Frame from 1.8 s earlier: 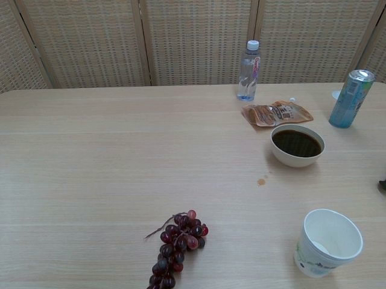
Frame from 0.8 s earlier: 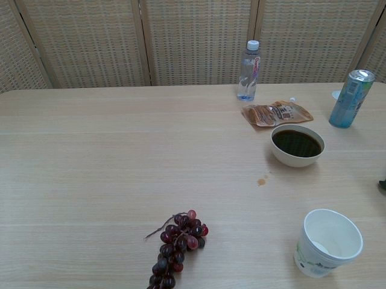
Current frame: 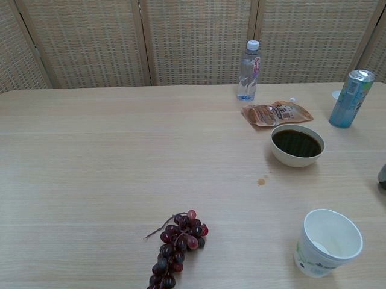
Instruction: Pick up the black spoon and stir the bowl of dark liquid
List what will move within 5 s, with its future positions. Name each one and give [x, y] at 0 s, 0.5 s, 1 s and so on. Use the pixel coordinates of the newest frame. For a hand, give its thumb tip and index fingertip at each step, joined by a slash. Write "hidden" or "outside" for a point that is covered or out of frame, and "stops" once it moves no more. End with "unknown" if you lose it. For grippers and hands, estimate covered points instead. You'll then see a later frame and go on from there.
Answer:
black plastic spoon: [384, 184] [384, 184] [384, 181] [385, 175] [385, 169] [385, 169] [385, 175] [379, 181] [369, 186] stops
right robot hand: [385, 194]/[380, 180] [385, 199]/[384, 185] outside outside outside outside outside outside [385, 197]/[369, 183] [385, 210]/[366, 197] [385, 219]/[372, 207]

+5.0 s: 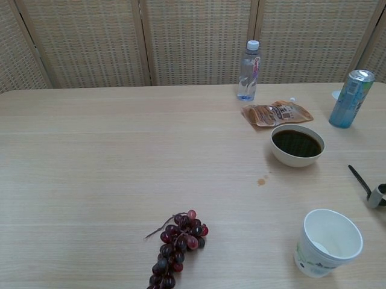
black plastic spoon: [367, 188] [370, 186] [370, 186] [378, 186] [378, 189] [375, 192] [375, 192] [375, 194] [377, 203] stops
right robot hand: [385, 219]/[372, 207] [385, 218]/[384, 205] [385, 213]/[385, 199] outside outside [385, 196]/[378, 183] [385, 197]/[372, 185] [385, 201]/[366, 189] [385, 210]/[370, 198] [385, 195]/[379, 184] [385, 182]/[381, 173]

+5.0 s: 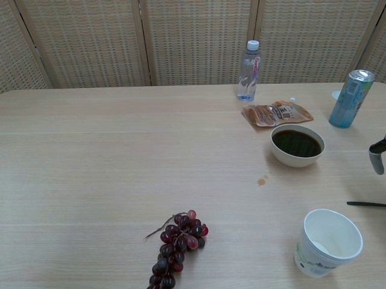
black plastic spoon: [378, 205] [378, 205] [378, 205] [378, 205] [377, 203] [376, 200] [376, 197] [377, 191] [366, 173] [335, 145] [302, 117]
right robot hand: [385, 182]/[381, 173] [372, 194]/[366, 185] [365, 201]/[359, 192] [359, 205]/[354, 198] [357, 206]/[352, 201] [356, 205]/[353, 201] [358, 204]/[356, 202] [360, 197]/[359, 196] [349, 173]/[347, 172] [318, 135]/[315, 134] [287, 103]/[284, 101]

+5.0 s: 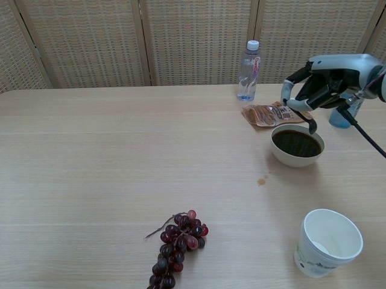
black plastic spoon: [302, 117] [292, 128] [290, 134] [281, 139] [291, 142] [288, 141] [285, 141] [296, 139] [288, 137] [294, 143] [293, 138]
right robot hand: [287, 103]/[284, 101] [278, 115]/[276, 113] [276, 123]/[274, 121] [267, 129]/[265, 127] [278, 132]/[276, 130] [274, 132]/[273, 130] [271, 132]/[269, 130] [282, 130]/[281, 129] [274, 129]/[272, 127] [280, 135]/[278, 133] [279, 129]/[277, 126]

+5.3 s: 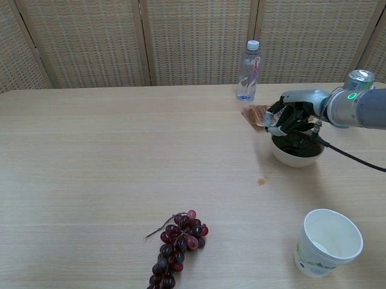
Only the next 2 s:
black plastic spoon: [283, 138] [290, 143] [299, 144] [297, 150] [296, 149]
right robot hand: [268, 129]/[267, 127] [277, 135]/[275, 133] [288, 137]/[285, 131] [297, 140]/[288, 120] [316, 115]/[311, 92]

